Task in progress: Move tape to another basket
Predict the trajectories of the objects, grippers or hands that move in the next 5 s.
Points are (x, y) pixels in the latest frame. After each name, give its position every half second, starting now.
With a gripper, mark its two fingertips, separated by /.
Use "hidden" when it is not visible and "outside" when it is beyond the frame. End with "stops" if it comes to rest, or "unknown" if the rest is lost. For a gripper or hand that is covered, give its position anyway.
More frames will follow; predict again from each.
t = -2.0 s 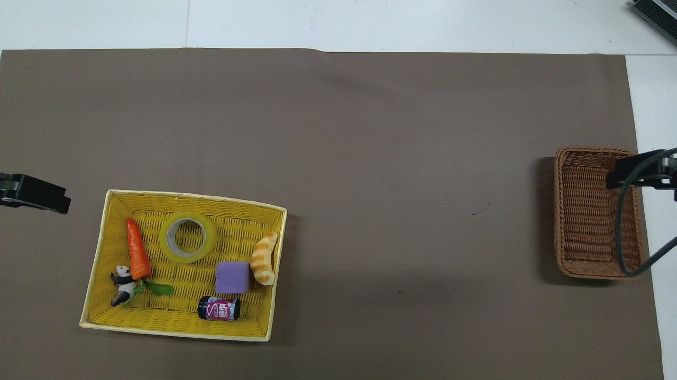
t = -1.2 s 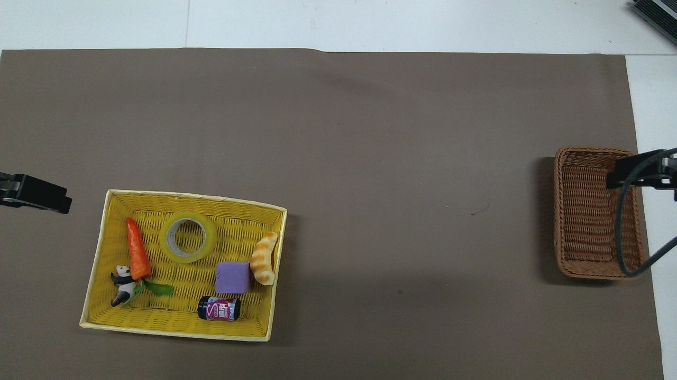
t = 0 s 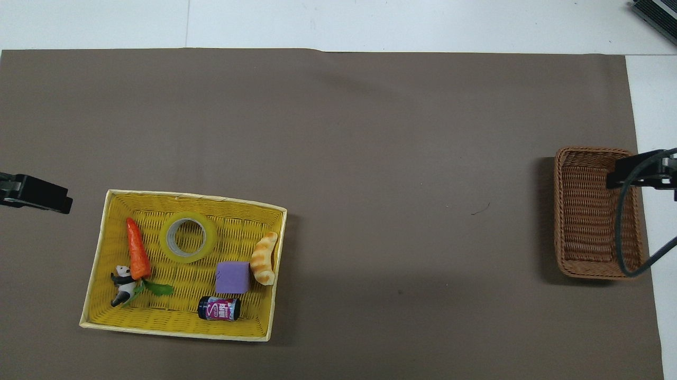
yellow tape roll: (188, 236) (188, 236) (188, 236) (188, 236) (188, 236) (188, 236) (188, 236) (188, 236) (191, 241) (192, 242) (187, 221)
robot's left gripper: (63, 205)/outside (63, 205)/outside (66, 205)/outside (72, 209)/(7, 202) (96, 219)/(37, 213) (128, 231)/(78, 225) (151, 236)/(107, 231) (173, 244)/(141, 240) (182, 248)/(162, 247) (180, 246)/(171, 246) (160, 215)/(150, 216)
robot's right gripper: outside/(612, 181) outside/(612, 181) outside/(612, 181) outside/(612, 181) outside/(612, 181) outside/(612, 181) outside/(612, 181) outside/(612, 181) outside/(612, 181) outside/(617, 181) (649, 185)/(589, 177)

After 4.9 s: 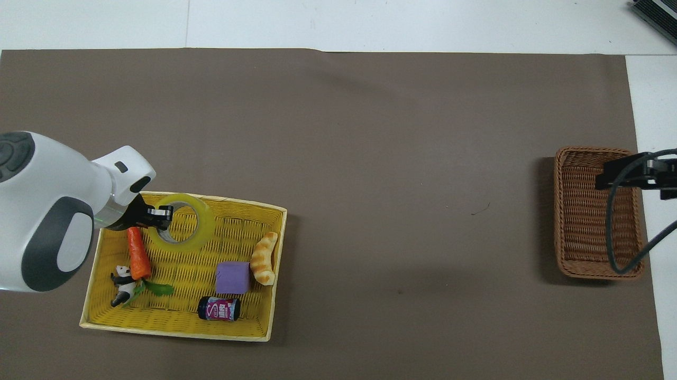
yellow tape roll: (181, 223) (207, 213) (255, 220) (310, 228) (342, 218) (347, 208) (348, 195) (354, 190) (375, 174) (459, 162) (560, 170)
robot's left gripper: (163, 224)/(153, 224) (187, 214)/(176, 215) (235, 224)/(225, 226) (299, 235)/(289, 237) (322, 220)/(312, 223) (327, 210)/(318, 213) (329, 200)/(320, 204) (332, 199)/(323, 203) (320, 162)/(291, 188) (244, 148)/(211, 175) (150, 166)/(102, 170)
robot's right gripper: (666, 192)/(603, 183) (570, 165)/(519, 160) (469, 150)/(429, 142) (399, 159)/(361, 150) (381, 177)/(344, 169) (379, 188)/(343, 181) (386, 190)/(351, 185) (374, 191)/(354, 188) (382, 186)/(367, 183) (458, 162)/(458, 162) (574, 172)/(574, 172)

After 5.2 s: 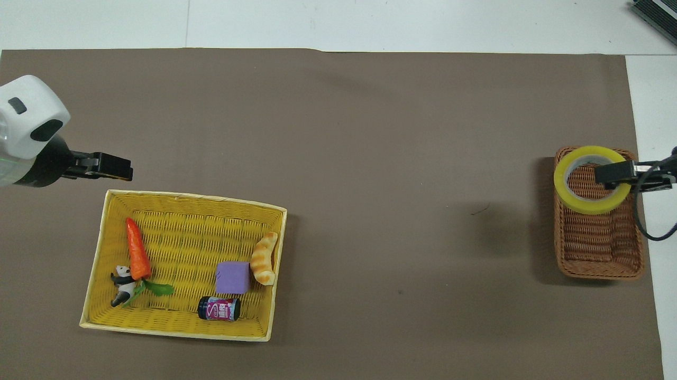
yellow tape roll: (592, 179) (616, 206) (608, 214) (603, 210) (591, 201) stops
robot's left gripper: (124, 175)/(71, 173) (104, 188)/(48, 185) stops
robot's right gripper: (602, 184)/(602, 184) (625, 206)/(625, 206) (617, 215)/(617, 215) (614, 209)/(614, 209) (606, 200)/(597, 200) (634, 187)/(610, 187) (650, 148)/(611, 150) (628, 140)/(577, 138) (674, 178)/(614, 170) outside/(625, 187) outside/(621, 182)

